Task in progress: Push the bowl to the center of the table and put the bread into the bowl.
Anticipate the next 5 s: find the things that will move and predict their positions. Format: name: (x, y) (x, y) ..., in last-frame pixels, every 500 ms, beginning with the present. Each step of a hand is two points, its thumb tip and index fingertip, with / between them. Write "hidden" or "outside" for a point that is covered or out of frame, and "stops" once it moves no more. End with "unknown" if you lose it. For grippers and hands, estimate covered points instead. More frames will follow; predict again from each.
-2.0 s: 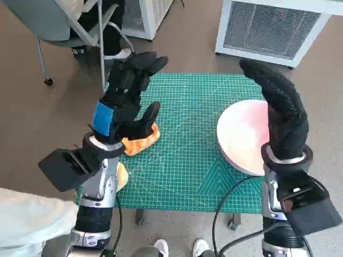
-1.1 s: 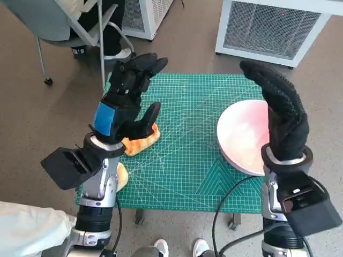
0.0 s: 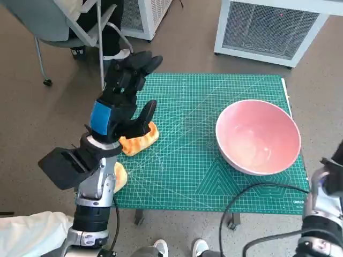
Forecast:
pink bowl: (258, 137) (258, 137) (258, 137) (254, 135) (237, 128) (221, 126) (214, 125) (209, 125) stops
hand on the left: (154, 101)/(161, 58) (153, 100)/(160, 57) (151, 99)/(158, 56) (147, 99)/(153, 55) (144, 101)/(148, 58) (139, 103)/(142, 61) (138, 104)/(138, 64) (139, 103)/(136, 67) (140, 109)/(135, 71) (140, 122)/(140, 83) (141, 131)/(143, 97)
hand on the right: outside (342, 134)/(336, 123) (340, 130)/(319, 118) (324, 120)/(301, 112) (304, 105)/(282, 100) (288, 97)/(265, 92) (279, 93)/(257, 89) (273, 89)/(251, 87) (292, 73)/(263, 65) (313, 78)/(268, 45) (312, 91)/(260, 47)

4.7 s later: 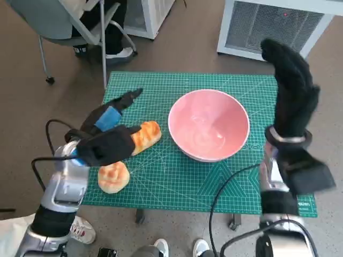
oblong golden bread: (139, 138) (139, 138) (139, 138) (139, 138) (140, 135) (136, 128) (127, 103) (143, 75) (178, 100) (193, 119) (196, 127)
hand on the left: (140, 127)/(142, 90) (142, 133)/(143, 102) (145, 139)/(146, 112) (149, 140)/(152, 114) (150, 139)/(155, 115) (146, 134)/(151, 112) (140, 113)/(142, 87) (152, 94)/(162, 54) (180, 116)/(203, 86) (190, 133)/(218, 110) (172, 138)/(202, 115)
hand on the right: (317, 87)/(264, 42) (308, 94)/(257, 51) (298, 99)/(250, 59) (288, 100)/(247, 61) (284, 101)/(246, 62) (282, 102)/(247, 65) (282, 102)/(249, 64) (281, 102)/(248, 63) (281, 104)/(249, 65) (283, 106)/(251, 67) (282, 107)/(251, 68)

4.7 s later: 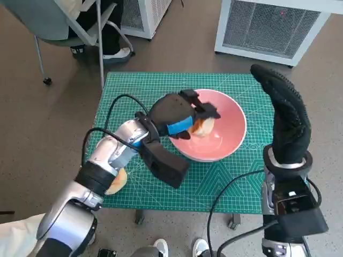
oblong golden bread: (195, 124) (197, 129) (200, 135) (202, 140) stops
round bread bun: (113, 177) (113, 177) (113, 177) (113, 177) (113, 177) (113, 177) (113, 177) (112, 177) (110, 170) (126, 146) (171, 106)
hand on the left: (190, 137)/(219, 116) (161, 138)/(191, 114) (132, 140)/(163, 111) (106, 145)/(138, 113) (96, 166)/(128, 133) (94, 183)/(124, 151) (100, 192)/(130, 161) (104, 192)/(130, 168) (105, 185)/(128, 166) (121, 161)/(145, 142) (165, 123)/(193, 102)
hand on the right: (284, 107)/(252, 67) (281, 108)/(250, 69) (279, 109)/(248, 71) (278, 110)/(247, 73) (278, 109)/(247, 72) (278, 109)/(247, 72) (278, 109)/(247, 71) (278, 109)/(247, 71) (278, 109)/(246, 71) (280, 108)/(248, 70) (282, 105)/(251, 67)

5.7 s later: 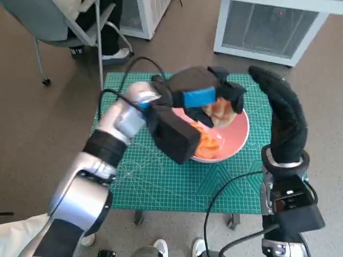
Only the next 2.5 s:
round bread bun: (219, 110) (220, 118) (215, 122) stops
hand on the left: (212, 126)/(240, 111) (212, 131)/(247, 114) (209, 120)/(237, 88) (202, 100)/(217, 51) (180, 99)/(180, 47) (174, 99)/(177, 51)
hand on the right: (280, 107)/(250, 69) (286, 110)/(258, 71) (292, 108)/(266, 69) (300, 103)/(277, 63) (303, 95)/(282, 53) (300, 90)/(276, 48)

